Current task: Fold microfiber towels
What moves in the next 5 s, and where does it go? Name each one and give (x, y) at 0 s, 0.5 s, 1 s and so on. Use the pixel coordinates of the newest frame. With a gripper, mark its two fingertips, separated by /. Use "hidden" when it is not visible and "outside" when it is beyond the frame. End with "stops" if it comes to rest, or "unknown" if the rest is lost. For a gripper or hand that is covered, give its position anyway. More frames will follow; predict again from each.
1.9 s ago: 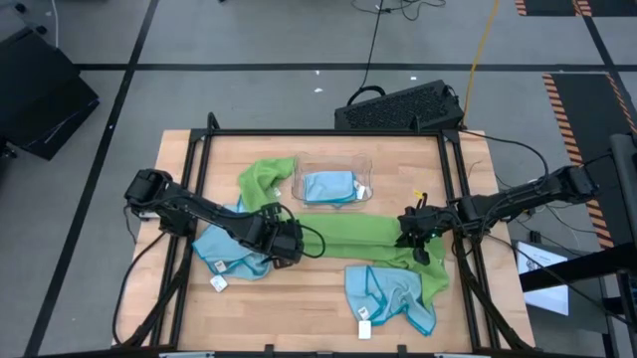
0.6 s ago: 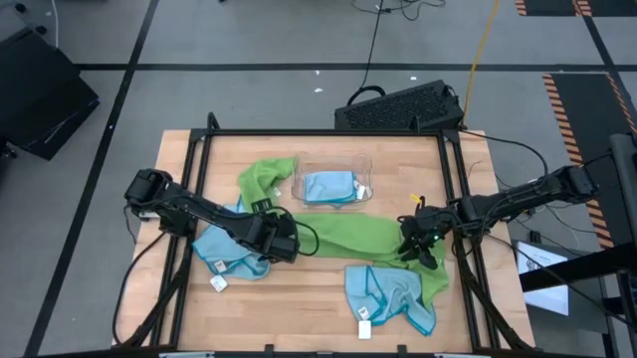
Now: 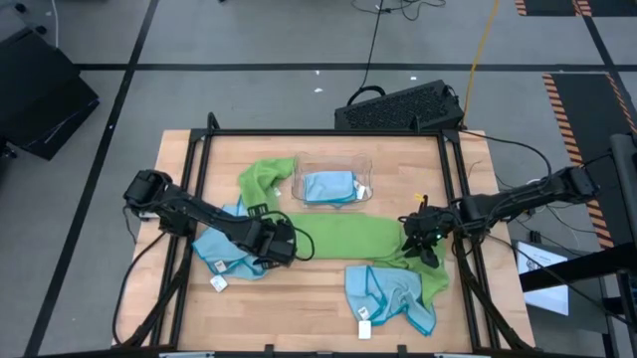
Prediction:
robot's left gripper: (269, 228)/(271, 236) (312, 237)/(314, 245) (352, 243)/(354, 258) (374, 248)/(376, 267) (375, 246)/(376, 263) (377, 250)/(378, 267) (372, 246)/(373, 252) (373, 252)/(374, 258) (371, 250)/(374, 261) (369, 240)/(373, 251) (376, 248)/(379, 260)
robot's right gripper: (403, 257)/(402, 251) (397, 244)/(397, 238) (395, 243)/(394, 237) (396, 240)/(395, 233) (396, 239)/(395, 233) (395, 239)/(394, 232) (396, 240)/(395, 234) (402, 256)/(400, 249) (408, 272)/(405, 266) (413, 272)/(413, 270) (413, 274)/(413, 273)

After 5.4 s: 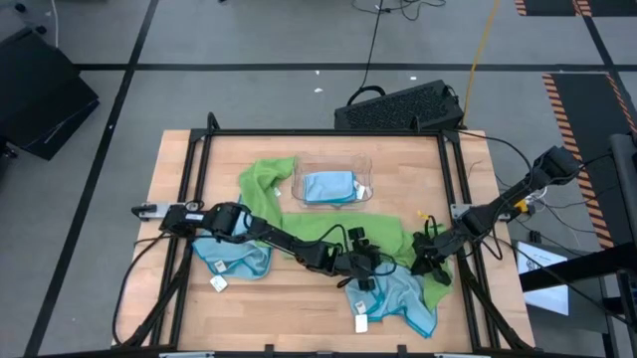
robot's left gripper: (380, 247)/(382, 259) (377, 247)/(379, 259) (377, 250)/(377, 252) (378, 245)/(378, 246) (373, 242)/(373, 242) (373, 236)/(373, 237) (374, 236)/(374, 236) (374, 236)/(375, 236) (374, 239)/(374, 239) (376, 249)/(376, 249) (379, 256)/(379, 256)
robot's right gripper: (413, 274)/(412, 273) (413, 274)/(412, 273) (413, 274)/(412, 273) (405, 272)/(404, 271) (395, 255)/(393, 242) (398, 247)/(398, 231) (398, 240)/(399, 226) (395, 245)/(396, 228) (390, 236)/(392, 226) (391, 237)/(392, 227) (388, 245)/(387, 235)

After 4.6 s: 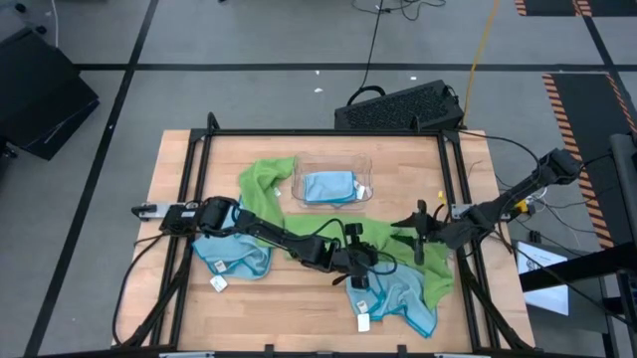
robot's right gripper: (390, 235)/(391, 226) (389, 249)/(387, 237) (387, 254)/(382, 239) (399, 275)/(390, 264) (399, 276)/(392, 265) (393, 260)/(389, 247) (398, 266)/(393, 253) (393, 256)/(390, 243) (388, 259)/(386, 246) (387, 254)/(386, 250) (387, 255)/(387, 254)

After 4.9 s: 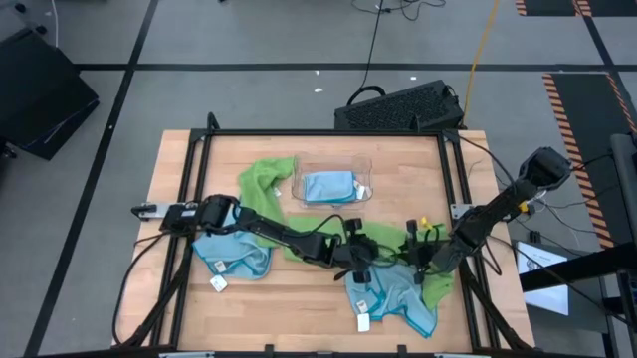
robot's left gripper: (376, 241)/(377, 249) (384, 239)/(384, 253) (391, 247)/(390, 256) (393, 252)/(392, 259) (392, 253)/(390, 260) (391, 252)/(389, 263) (394, 257)/(394, 258) (392, 254)/(392, 255) (387, 249)/(387, 250) (386, 247)/(386, 247) (383, 241)/(383, 241)
robot's right gripper: (386, 253)/(386, 253) (388, 258)/(388, 258) (386, 257)/(386, 257) (386, 257)/(386, 257) (386, 257)/(386, 257) (386, 259)/(386, 258) (385, 258)/(385, 258) (392, 265)/(388, 253) (398, 261)/(395, 248) (394, 261)/(391, 251) (392, 262)/(390, 251)

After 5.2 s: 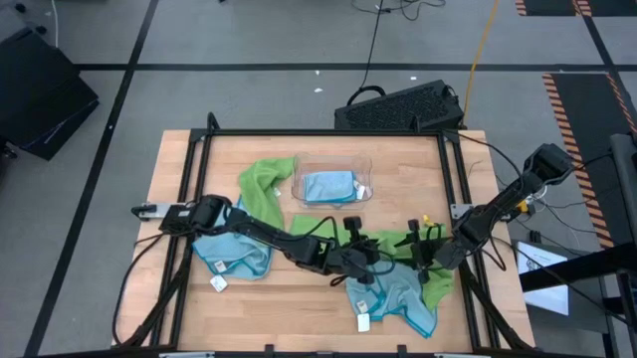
folded green microfiber towel: (340, 243) (340, 243) (340, 243) (340, 243) (346, 238) (353, 213) (348, 217) (333, 255) (324, 275) stops
robot's left gripper: (381, 239)/(381, 239) (380, 236)/(380, 237) (379, 235)/(379, 236) (379, 236)/(379, 236) (372, 231)/(372, 231) (356, 186)/(356, 187) (343, 209)/(343, 209) (334, 284)/(334, 285) (320, 313)/(320, 313) (322, 315)/(322, 316) (329, 298)/(329, 299)
robot's right gripper: (391, 260)/(389, 249) (390, 252)/(389, 242) (389, 257)/(387, 242) (388, 254)/(388, 253) (385, 231)/(385, 231) (387, 195)/(387, 195) (378, 224)/(378, 224) (374, 292)/(374, 292) (356, 310)/(356, 310) (360, 313)/(360, 313) (373, 298)/(372, 298)

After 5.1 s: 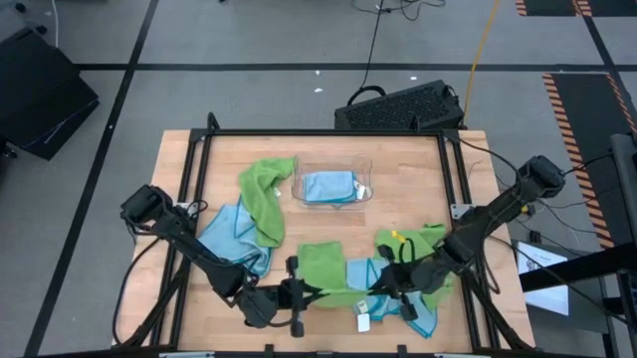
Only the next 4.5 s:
robot's left gripper: (327, 294)/(327, 294) (313, 258)/(313, 259) (306, 251)/(306, 252) (303, 248)/(304, 248) (299, 246)/(299, 247) (296, 237)/(302, 247) (301, 248)/(307, 258) (294, 242)/(301, 250) (312, 273)/(317, 285) (311, 298)/(314, 316)
robot's right gripper: (368, 295)/(368, 294) (354, 255)/(354, 255) (346, 242)/(346, 242) (342, 238)/(342, 237) (338, 239)/(338, 236) (339, 252)/(339, 245) (341, 268)/(340, 262) (341, 268)/(340, 261) (347, 283)/(345, 276) (348, 285)/(346, 279)

